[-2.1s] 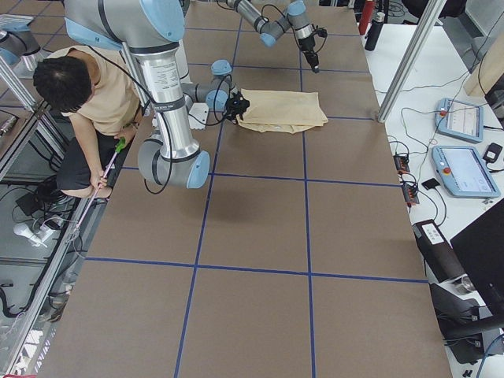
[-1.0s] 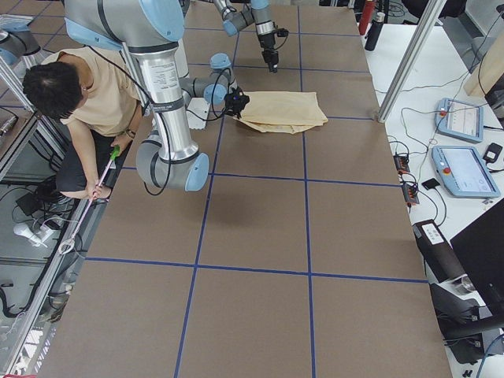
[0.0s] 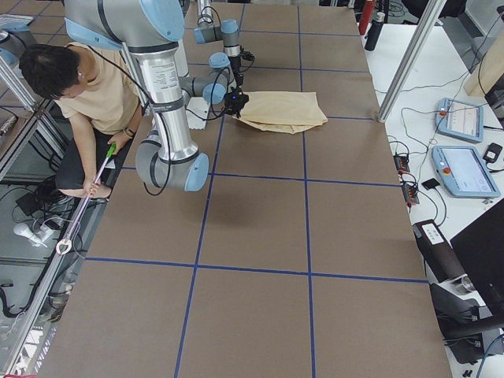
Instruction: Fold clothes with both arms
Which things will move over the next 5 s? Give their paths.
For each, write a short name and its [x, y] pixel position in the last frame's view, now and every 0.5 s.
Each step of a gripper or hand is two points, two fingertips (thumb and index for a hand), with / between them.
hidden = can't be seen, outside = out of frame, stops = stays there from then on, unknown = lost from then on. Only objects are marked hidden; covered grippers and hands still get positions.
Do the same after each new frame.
pale yellow garment: [282, 111] [282, 111] [282, 111] [281, 111] [277, 110] [278, 110] [284, 110] [289, 111] stops
hand on the left: [96, 188]/[90, 195] [92, 180]/[86, 188] [96, 177]/[89, 185] [100, 175]/[93, 183] [99, 175]/[93, 184] [101, 177]/[96, 185] [106, 179]/[101, 187] [110, 182]/[106, 189] [107, 171]/[103, 175] [95, 141]/[89, 141] [82, 111]/[75, 107]
hand on the right: [109, 143]/[113, 154] [111, 136]/[116, 147] [115, 133]/[119, 144] [118, 132]/[122, 142] [119, 133]/[122, 143] [119, 134]/[122, 145] stops
robot's left gripper: [236, 92]/[239, 93] [238, 92]/[241, 93] [239, 93]/[241, 94] [239, 90]/[239, 90] [236, 77]/[236, 77] [264, 68]/[264, 68] [293, 75]/[293, 75] [302, 82]/[302, 82] [306, 86]/[306, 86] [307, 88]/[307, 88] [311, 83]/[314, 83]
robot's right gripper: [239, 117]/[238, 118] [239, 117]/[239, 117] [239, 117]/[239, 118] [239, 117]/[239, 118] [234, 106]/[233, 107] [260, 103]/[260, 104] [294, 108]/[293, 109] [310, 117]/[309, 117] [317, 116]/[313, 118] [319, 118]/[314, 122] [334, 118]/[321, 128]

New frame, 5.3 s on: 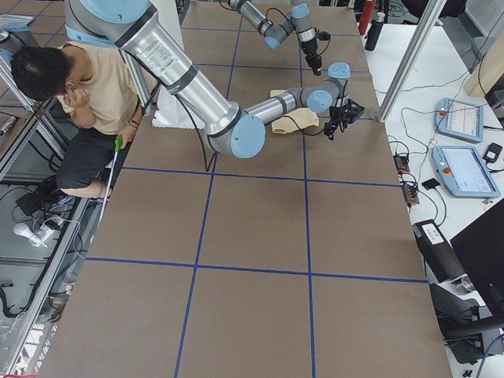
hand on the left: [74, 92]/[66, 85] [75, 92]/[67, 84] [73, 103]/[65, 97] [66, 138]/[58, 140] [76, 157]/[70, 163] [96, 168]/[93, 174] [97, 169]/[95, 175] [98, 169]/[97, 175] [100, 168]/[99, 175] [102, 168]/[101, 175] [105, 168]/[103, 174]
robot's left gripper: [316, 75]/[319, 76] [310, 59]/[311, 60] [304, 39]/[304, 41] [296, 19]/[293, 24] outside/[286, 5] outside stops
robot's right gripper: [344, 129]/[331, 140] [350, 152]/[340, 167] [346, 164]/[339, 182] [322, 183]/[318, 203] [295, 219]/[296, 244] [283, 229]/[286, 256] [283, 228]/[286, 255] [281, 234]/[283, 261] [277, 228]/[279, 254] [273, 228]/[274, 254] [272, 228]/[274, 254]

